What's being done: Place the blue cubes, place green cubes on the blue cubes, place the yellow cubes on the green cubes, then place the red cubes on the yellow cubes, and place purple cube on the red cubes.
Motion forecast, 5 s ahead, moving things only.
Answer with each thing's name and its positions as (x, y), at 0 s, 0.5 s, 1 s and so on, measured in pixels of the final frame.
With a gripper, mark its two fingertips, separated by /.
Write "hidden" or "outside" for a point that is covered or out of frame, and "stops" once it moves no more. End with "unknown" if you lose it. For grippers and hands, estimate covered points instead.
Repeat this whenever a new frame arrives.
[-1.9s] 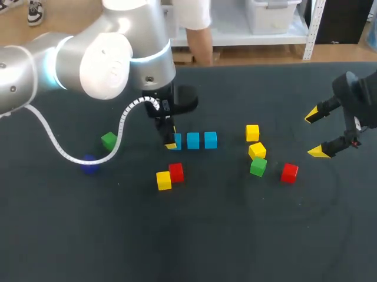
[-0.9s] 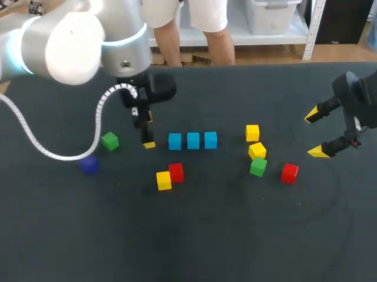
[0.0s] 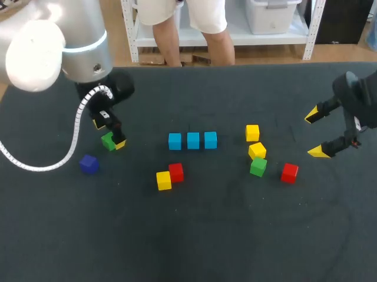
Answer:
green cube: (110, 142) (110, 142) (110, 142) (110, 140) (133, 131) (156, 128) (173, 130) (180, 131) stops
robot's left gripper: (101, 127)/(118, 146) (94, 132)/(112, 150) (99, 134)/(114, 148) (104, 138)/(110, 143) (128, 127)/(130, 135) (155, 123)/(155, 132) (174, 126)/(172, 134) (181, 128)/(180, 136) stops

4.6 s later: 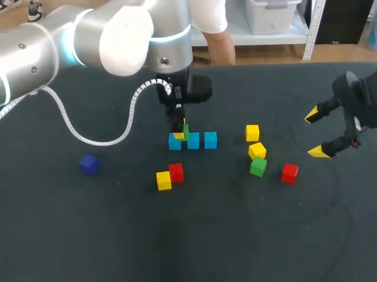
robot's left gripper: (181, 128)/(180, 136) (181, 128)/(180, 136) (182, 128)/(181, 136) (182, 126)/(180, 141) (178, 118)/(176, 141) (157, 113)/(156, 135) (130, 117)/(129, 141) (108, 116)/(106, 142) (106, 116)/(103, 142) stops
robot's right gripper: (311, 152)/(308, 121) (311, 152)/(308, 121) (311, 152)/(308, 121) (311, 152)/(308, 121) (311, 152)/(308, 121) (311, 152)/(308, 121) (311, 152)/(308, 121) (311, 152)/(308, 121) (311, 152)/(308, 121) (298, 159)/(301, 129) (271, 176)/(276, 146)

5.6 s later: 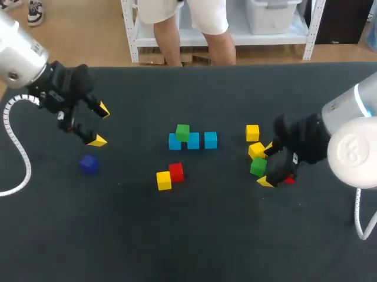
green cube: (258, 167) (258, 166) (254, 155) (250, 143) (230, 135) (214, 130) (205, 131) stops
robot's right gripper: (262, 182)/(267, 155) (260, 177)/(264, 159) (260, 173)/(262, 164) (254, 149)/(253, 139) (235, 136)/(233, 127) (218, 135)/(216, 125) (207, 136)/(205, 127) stops

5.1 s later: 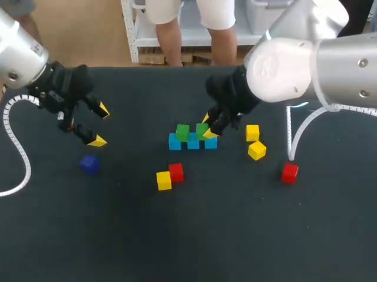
robot's right gripper: (206, 136)/(205, 127) (206, 135)/(204, 127) (207, 135)/(205, 127) (206, 136)/(205, 127) (207, 141)/(204, 124) (216, 136)/(212, 111) (257, 138)/(246, 111) (278, 150)/(260, 124) (270, 150)/(260, 136) (269, 155)/(254, 136) (263, 154)/(253, 143)

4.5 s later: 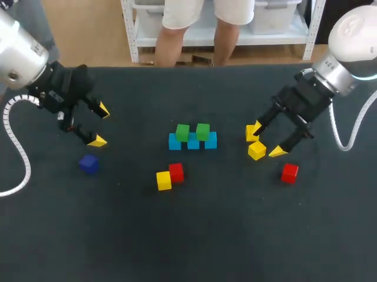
yellow cube: (257, 150) (257, 150) (245, 142) (231, 131) (217, 120) (201, 117) (194, 120) (193, 123) stops
robot's right gripper: (269, 155)/(254, 136) (263, 154)/(253, 143) (260, 142)/(253, 134) (243, 122)/(239, 114) (220, 121)/(218, 112) (203, 118)/(202, 109) (195, 122)/(194, 113) (194, 125)/(194, 116) stops

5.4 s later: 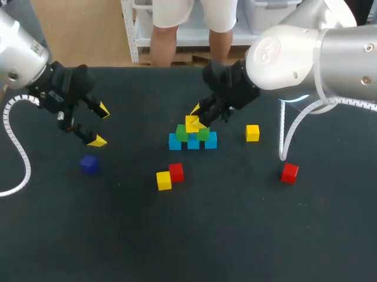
yellow cube: (252, 133) (252, 133) (252, 133) (252, 133) (252, 133) (252, 133) (252, 132) (251, 131) (248, 118) (234, 112) (221, 116)
robot's right gripper: (194, 126)/(194, 117) (193, 128)/(194, 115) (202, 123)/(203, 99) (243, 121)/(242, 95) (259, 131)/(258, 106) (264, 140)/(262, 115) (258, 137)/(257, 119) (255, 133)/(255, 125) (253, 120)/(252, 112) (238, 115)/(238, 107) (225, 118)/(225, 110)

